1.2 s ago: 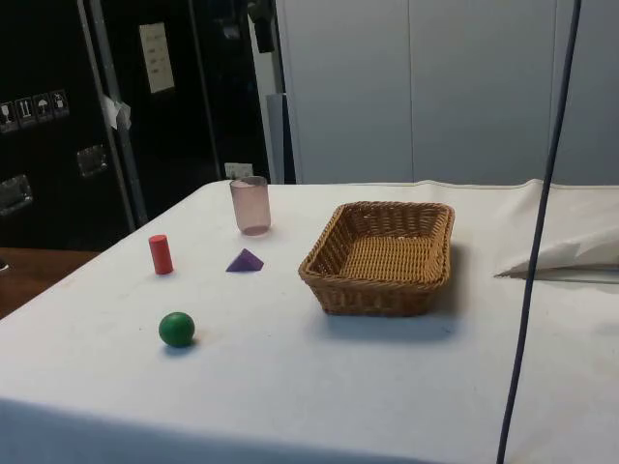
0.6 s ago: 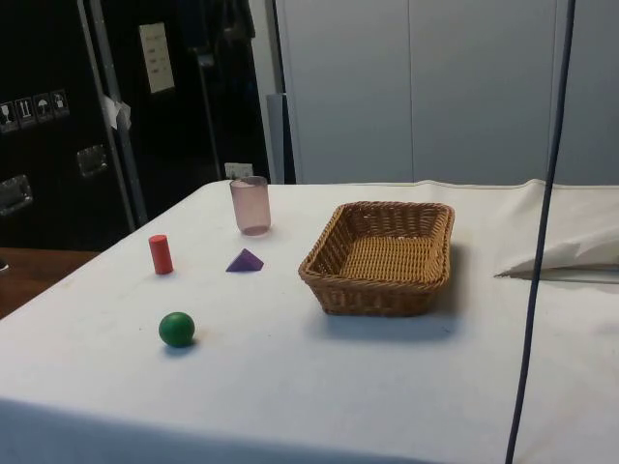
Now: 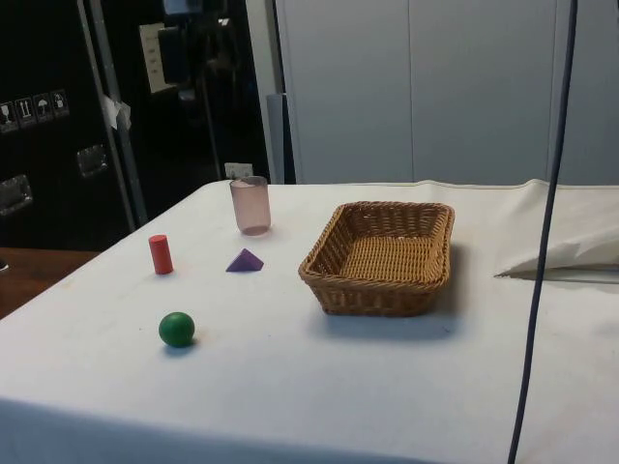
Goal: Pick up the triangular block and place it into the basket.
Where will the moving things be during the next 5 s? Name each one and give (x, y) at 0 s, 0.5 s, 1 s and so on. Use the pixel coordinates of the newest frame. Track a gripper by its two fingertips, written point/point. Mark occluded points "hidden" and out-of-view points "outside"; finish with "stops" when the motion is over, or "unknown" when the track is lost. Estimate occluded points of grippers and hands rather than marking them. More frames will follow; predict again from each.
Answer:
purple triangular block: (245, 262) (245, 262) (245, 262) (245, 262) (245, 262) (245, 262) (244, 256) (243, 245) (243, 231) (247, 202) (271, 196)
black robot gripper: (188, 99)/(220, 75) (198, 134)/(226, 110) (217, 165)/(239, 141) (223, 196)/(241, 172) (224, 226)/(243, 203) (229, 251)/(247, 228) (232, 256)/(248, 236) (235, 249)/(247, 234) (239, 237)/(247, 226) (243, 207)/(251, 197) (267, 200)/(274, 191)

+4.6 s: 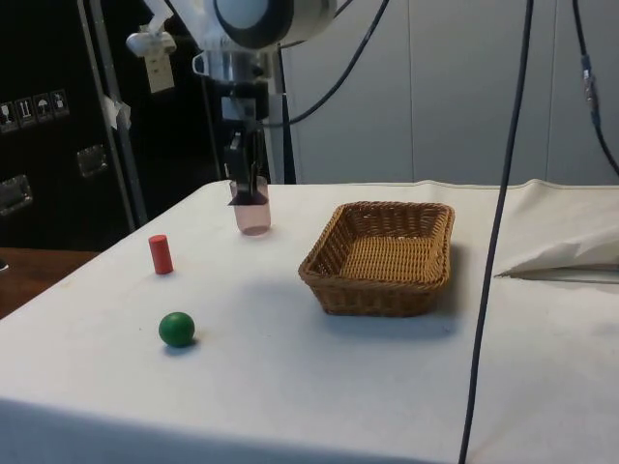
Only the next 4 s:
purple triangular block: (248, 196) (277, 196) (306, 195) (337, 195) (359, 218) (377, 238) (376, 244) (379, 258) (381, 268)
black robot gripper: (244, 201)/(251, 191) (273, 200)/(280, 190) (303, 199)/(309, 189) (335, 199)/(339, 189) (358, 222)/(362, 212) (377, 244)/(380, 233) (375, 250)/(379, 238) (377, 254)/(383, 239) (375, 246)/(384, 226)

